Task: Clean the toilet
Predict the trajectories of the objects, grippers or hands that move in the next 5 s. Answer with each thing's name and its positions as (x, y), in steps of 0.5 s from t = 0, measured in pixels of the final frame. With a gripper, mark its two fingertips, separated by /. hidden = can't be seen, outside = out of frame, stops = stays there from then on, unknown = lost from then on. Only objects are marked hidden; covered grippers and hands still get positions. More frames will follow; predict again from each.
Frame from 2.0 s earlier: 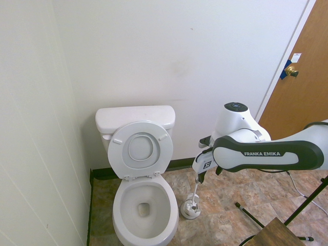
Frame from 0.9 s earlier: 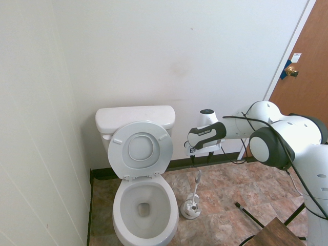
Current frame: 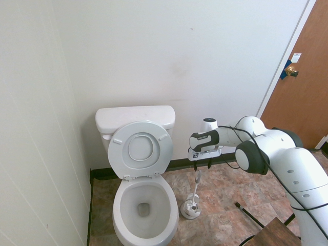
white toilet brush: (195, 194) (195, 194) (195, 194) (195, 194) (195, 193) (195, 193) (197, 195) (197, 196) (197, 196) (199, 200) (201, 202)
robot gripper: (196, 171)/(209, 169) (194, 178)/(206, 175) (193, 179)/(204, 177) (195, 179)/(202, 177) (197, 178)/(202, 177) (198, 178)/(202, 177) (201, 182)/(205, 181) (202, 183)/(206, 182) (201, 184)/(205, 183) (204, 192)/(208, 191) (208, 197)/(211, 196)

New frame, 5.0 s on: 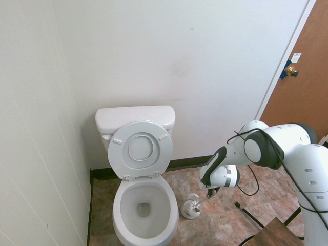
white toilet brush: (201, 202) (216, 198) (216, 192) (203, 185) (188, 187) (164, 194) (153, 195) (148, 193) (143, 192) (138, 192) (131, 200)
robot gripper: (208, 197)/(211, 196) (225, 194)/(228, 194) (226, 186)/(229, 186) (213, 177)/(216, 177) (198, 178)/(201, 180) (173, 182)/(176, 184) (158, 184)/(161, 186) (150, 184)/(154, 185) (142, 184)/(146, 185) (135, 184)/(139, 184) (126, 192)/(130, 192)

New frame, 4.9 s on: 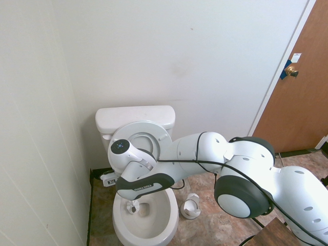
white toilet brush: (131, 198) (133, 208) (140, 211) (150, 208) (157, 201) (154, 198) (145, 199) (136, 199) (141, 194) (156, 185) (198, 178)
robot gripper: (126, 191)/(130, 191) (126, 201)/(130, 200) (134, 206)/(138, 205) (150, 204)/(154, 203) (160, 196)/(164, 195) (156, 193)/(160, 192) (145, 193)/(148, 192) (133, 194)/(137, 193) (139, 187)/(143, 187) (156, 177)/(160, 177) (201, 170)/(205, 170)

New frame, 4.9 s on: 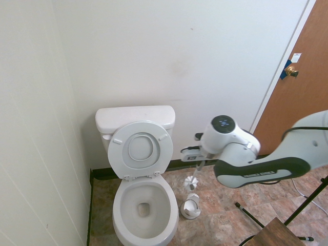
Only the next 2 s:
white toilet brush: (195, 175) (207, 188) (204, 191) (199, 193) (195, 195)
robot gripper: (198, 167)/(202, 166) (211, 180)/(215, 180) (207, 181)/(211, 181) (202, 182)/(205, 181) (197, 182)/(200, 181)

